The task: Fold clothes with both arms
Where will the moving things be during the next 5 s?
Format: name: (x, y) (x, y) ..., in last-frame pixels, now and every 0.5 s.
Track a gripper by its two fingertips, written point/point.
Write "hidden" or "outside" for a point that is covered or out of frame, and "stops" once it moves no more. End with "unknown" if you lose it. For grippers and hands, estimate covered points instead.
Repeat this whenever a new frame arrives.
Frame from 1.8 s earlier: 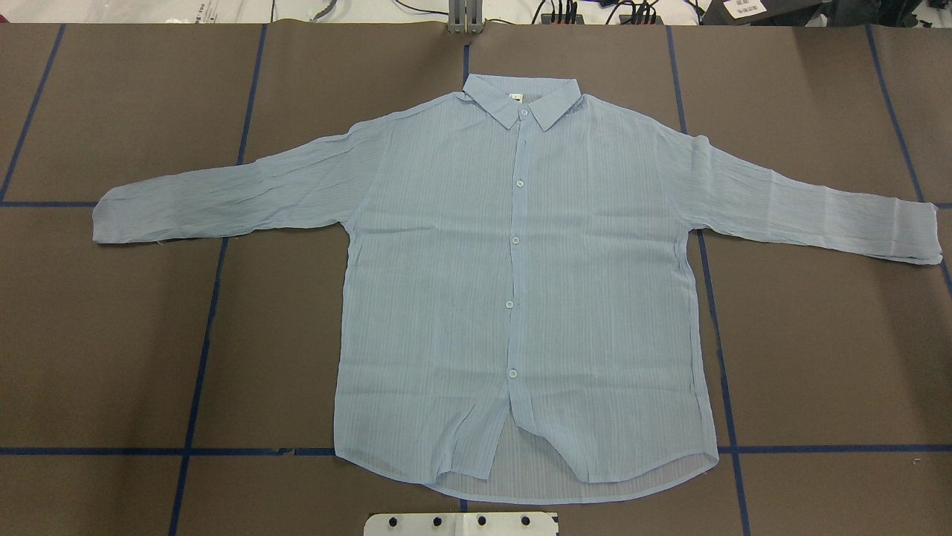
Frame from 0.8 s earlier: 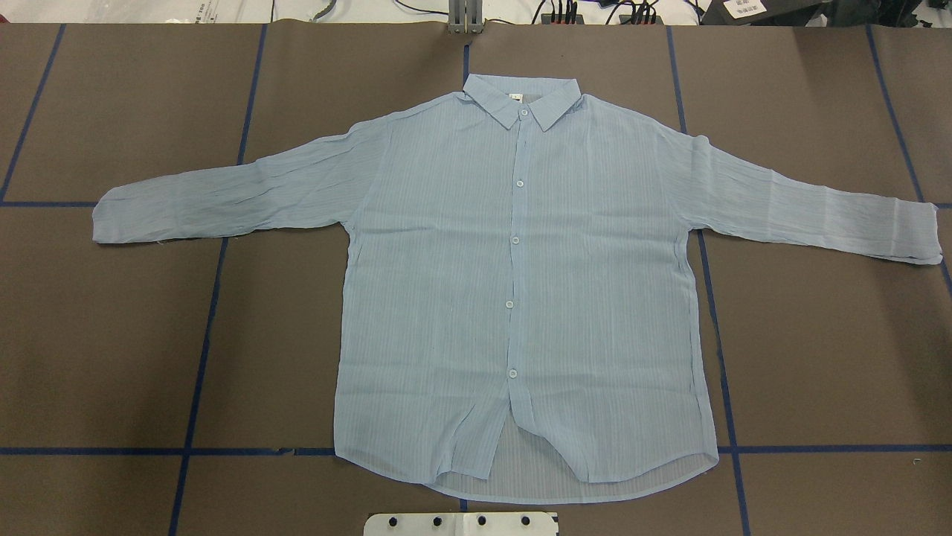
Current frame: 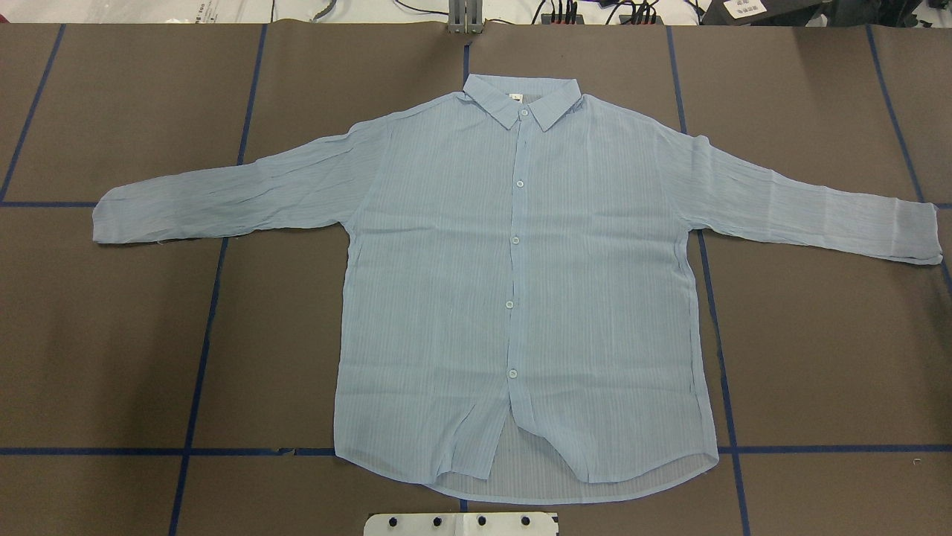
light blue button-up shirt: (519, 284) (519, 284) (519, 284) (519, 284) (519, 284) (511, 284) (499, 284) (493, 287) (488, 289) stops
robot's right gripper: outside (929, 242)/outside (923, 249)/outside (925, 253)/(947, 249) (929, 247)/(931, 247) (894, 196)/(896, 195) (752, 105)/(753, 105) (564, 89)/(566, 89) (459, 157)/(460, 157) (386, 194)/(407, 191) (358, 205)/(410, 197)

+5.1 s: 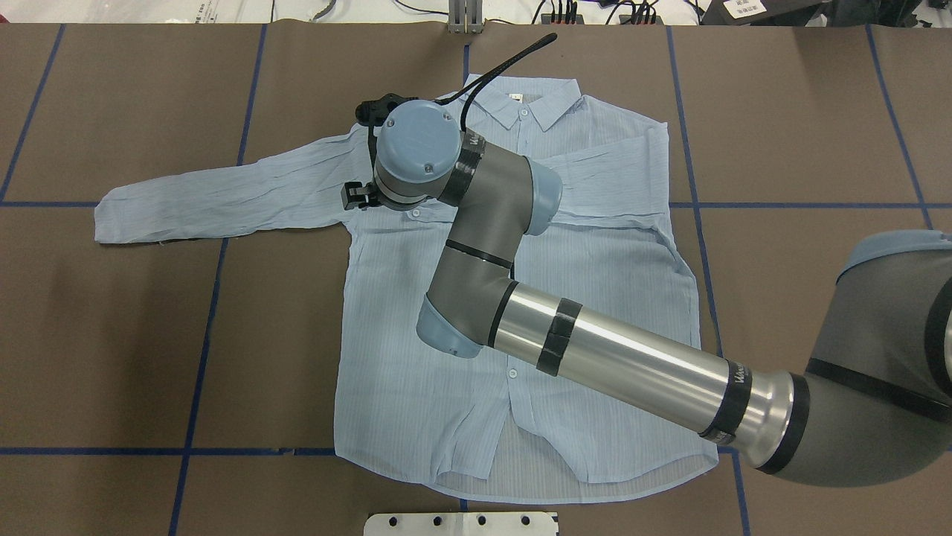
light blue button-up shirt: (485, 290) (485, 290) (485, 290) (485, 290) (485, 290) (485, 290) (486, 290) (494, 292) (506, 293) (519, 296) (521, 298)
robot's left gripper: outside (11, 192)/(62, 198) (73, 205)/(118, 212) (88, 204)/(125, 211) (92, 208)/(120, 212) (106, 210)/(110, 211) (124, 200)/(124, 200) (189, 148)/(190, 148) (323, 94)/(323, 94) (429, 53)/(430, 53) (478, 70)/(479, 69)
robot's right gripper: (366, 204)/(420, 196) (448, 173)/(506, 168) (535, 147)/(592, 143) (547, 143)/(604, 139) (550, 143)/(606, 139) (551, 143)/(608, 139) (578, 143)/(635, 140) (652, 157)/(708, 150) (748, 162)/(802, 155) (802, 164)/(855, 156) (807, 167)/(861, 158)

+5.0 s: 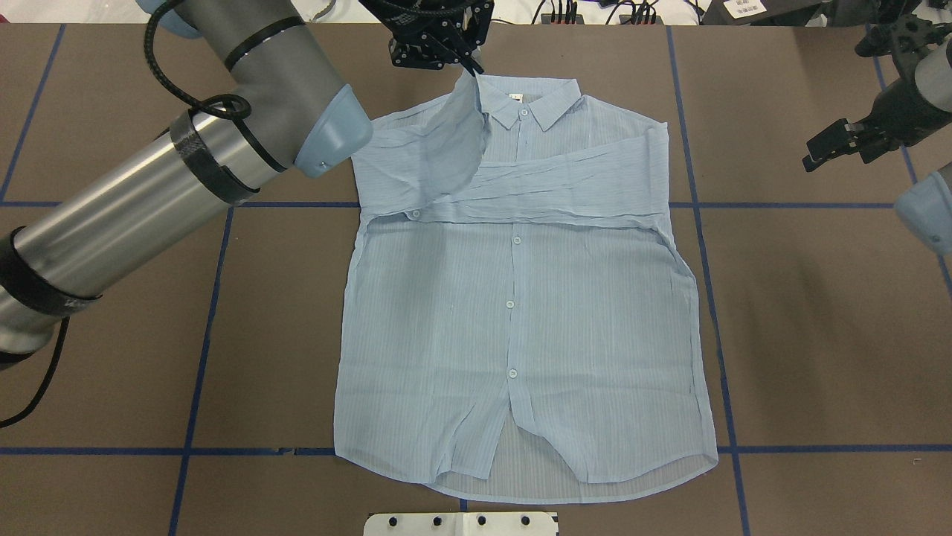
robot's left gripper: (476, 68)/(477, 68) (523, 103)/(524, 103) (543, 131)/(544, 131) (572, 196)/(581, 192) (527, 206)/(580, 186) (402, 202)/(462, 190) (289, 185)/(352, 181) (263, 142)/(329, 136) (246, 111)/(313, 99) (241, 104)/(308, 89) (246, 111)/(314, 96)
robot's right gripper: (807, 167)/(860, 158) (808, 168)/(862, 160) (807, 168)/(861, 161) (801, 162)/(854, 155) (780, 164)/(833, 159) (732, 203)/(789, 202) (719, 226)/(777, 224) (716, 231)/(775, 227) (711, 225)/(769, 221) stops

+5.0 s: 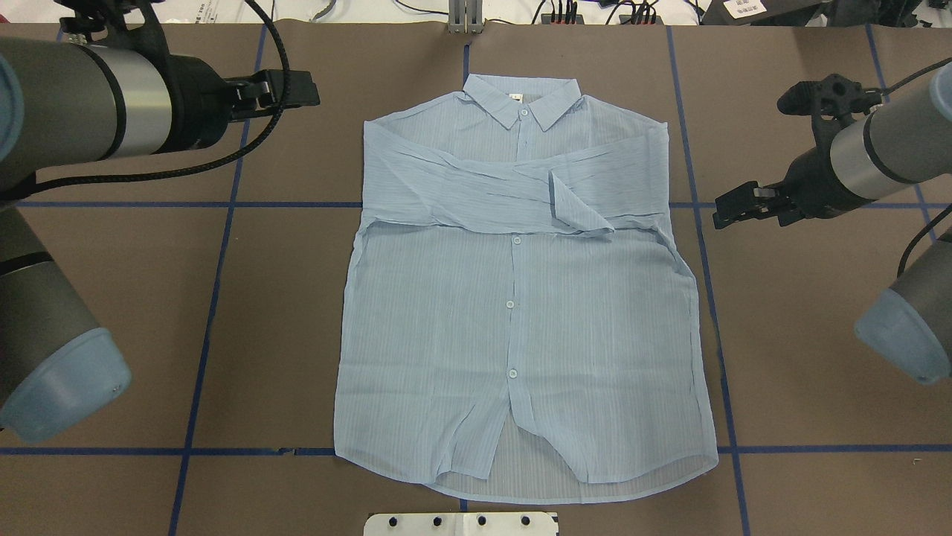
robot's left gripper: (245, 110)/(313, 95) (290, 176)/(352, 167) (317, 233)/(376, 226) (328, 268)/(386, 261) (345, 290)/(403, 285) (347, 291)/(405, 286) (348, 291)/(406, 285) (348, 291)/(406, 285) (345, 303)/(402, 298) (335, 374)/(391, 371) (332, 425)/(389, 417)
robot's right gripper: (716, 223)/(775, 220) (708, 245)/(768, 245) (704, 300)/(763, 299) (681, 367)/(739, 369) (678, 416)/(736, 419) (684, 432)/(739, 435) (694, 440)/(720, 442) (700, 447)/(708, 447) (694, 445)/(695, 445) (680, 438)/(680, 438) (675, 429)/(675, 429)

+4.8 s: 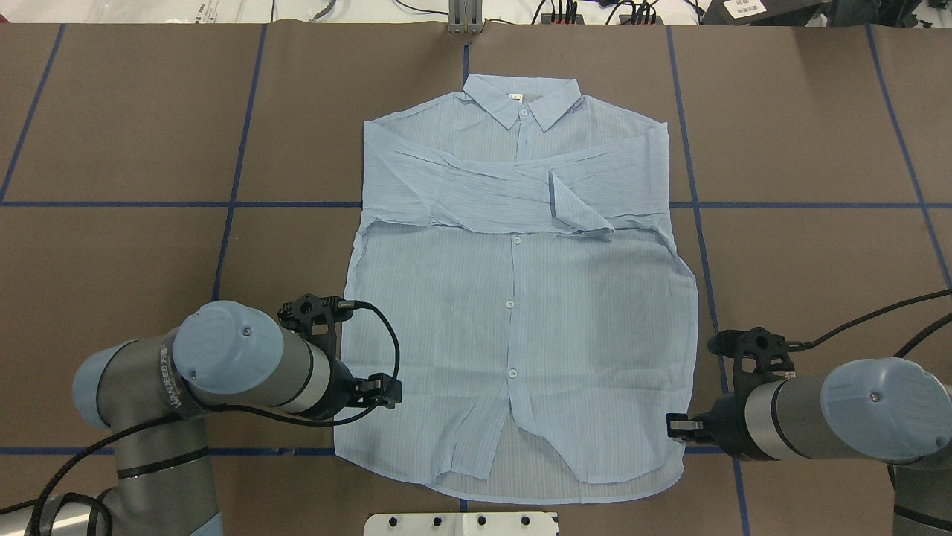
light blue button-up shirt: (518, 299) (518, 298) (518, 298) (518, 298) (518, 298) (518, 298) (518, 296) (518, 293) (518, 289) (518, 284) (518, 269)
robot's left gripper: (334, 416)/(390, 409) (331, 431)/(386, 422) (327, 433)/(376, 424) (333, 435)/(368, 428) (334, 440)/(366, 434) (352, 436)/(352, 436) (337, 430)/(337, 430) (332, 420)/(332, 420) (330, 411)/(330, 411) (327, 402)/(328, 402) (327, 394)/(327, 394)
robot's right gripper: (675, 431)/(675, 432) (676, 427)/(676, 427) (678, 422)/(678, 422) (681, 418)/(681, 418) (681, 416)/(681, 416) (681, 412)/(681, 413) (694, 386)/(694, 386) (703, 376)/(703, 376) (711, 367)/(711, 367) (720, 352)/(720, 353) (735, 334)/(735, 334)

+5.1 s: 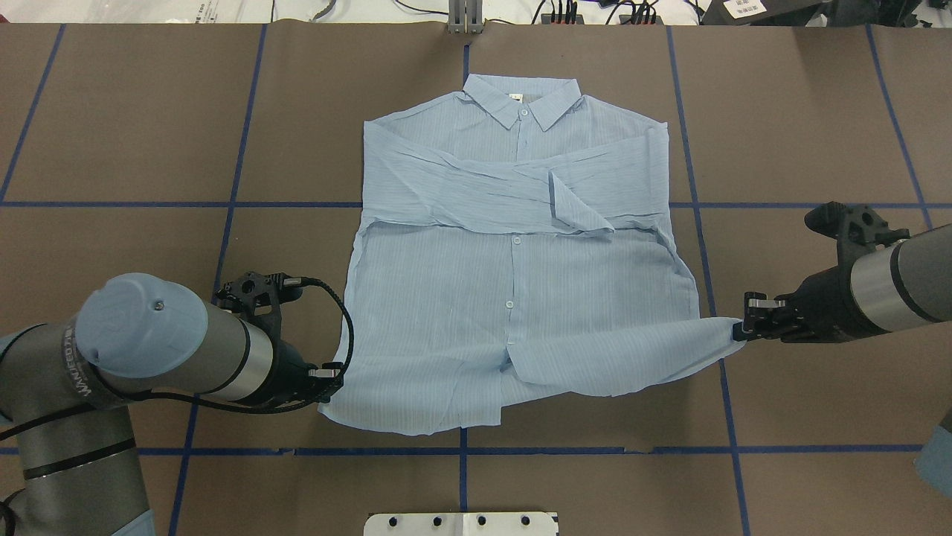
light blue button-up shirt: (518, 264) (516, 242) (515, 214) (515, 190) (516, 183) stops
robot's left gripper: (328, 392)/(328, 392) (334, 345)/(335, 345) (340, 234)/(340, 234) (341, 147)/(341, 147) (355, 116)/(355, 116) (360, 102)/(361, 102) (356, 104)/(358, 103) (339, 109)/(372, 92) (325, 112)/(370, 90) stops
robot's right gripper: (736, 331)/(737, 331) (707, 285)/(707, 285) (680, 187)/(680, 187) (684, 128)/(684, 129) (668, 105)/(668, 105) (674, 101)/(674, 101) (668, 97)/(669, 97) (660, 102)/(692, 114) (659, 174)/(706, 189) (660, 229)/(708, 241) (659, 240)/(694, 247)

